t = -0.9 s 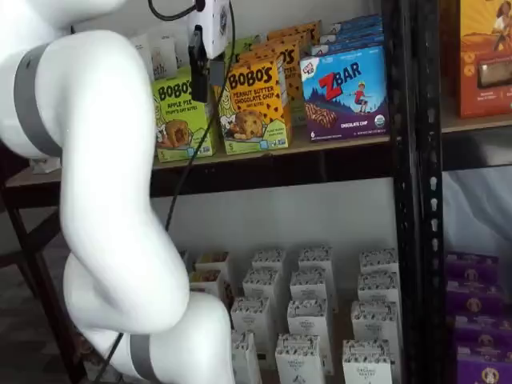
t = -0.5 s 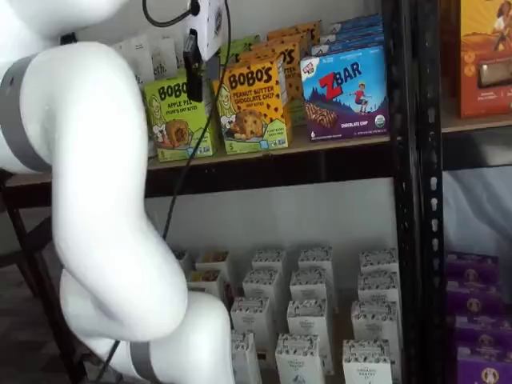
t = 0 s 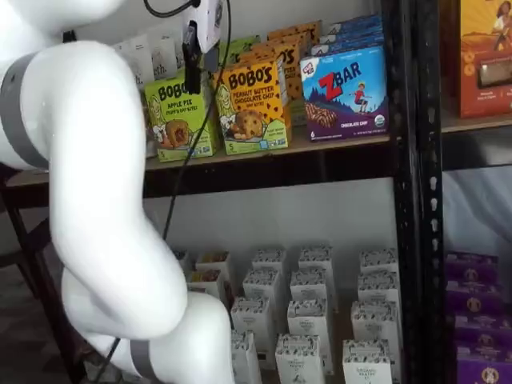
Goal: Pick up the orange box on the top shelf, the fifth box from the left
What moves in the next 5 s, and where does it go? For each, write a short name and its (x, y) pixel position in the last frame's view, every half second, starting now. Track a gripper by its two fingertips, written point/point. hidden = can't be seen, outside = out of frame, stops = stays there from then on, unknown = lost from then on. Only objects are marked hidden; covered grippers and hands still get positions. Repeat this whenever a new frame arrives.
gripper: (194, 89)/(211, 70) (206, 78)/(222, 55) (220, 68)/(235, 42) (236, 68)/(248, 42) (239, 72)/(251, 50) (243, 82)/(254, 59) (250, 92)/(260, 70) (253, 97)/(263, 76) (253, 97)/(263, 78) (254, 96)/(261, 82) (255, 95)/(261, 82)

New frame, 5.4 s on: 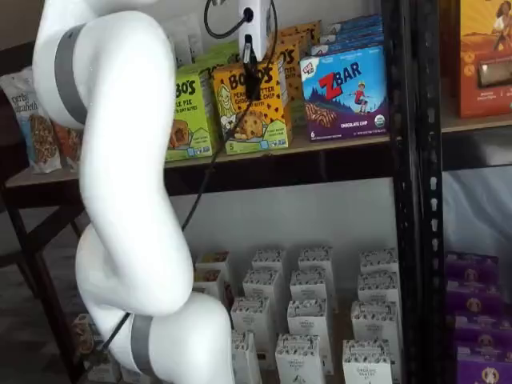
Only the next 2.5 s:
orange Bobo's peanut butter box: (253, 106) (252, 106) (252, 106) (249, 106) (238, 104) (225, 104)
gripper: (255, 95)/(262, 82) (255, 95)/(262, 82) (255, 94)/(260, 86) (252, 93)/(257, 85) (242, 88)/(247, 81) (227, 90)/(233, 81)

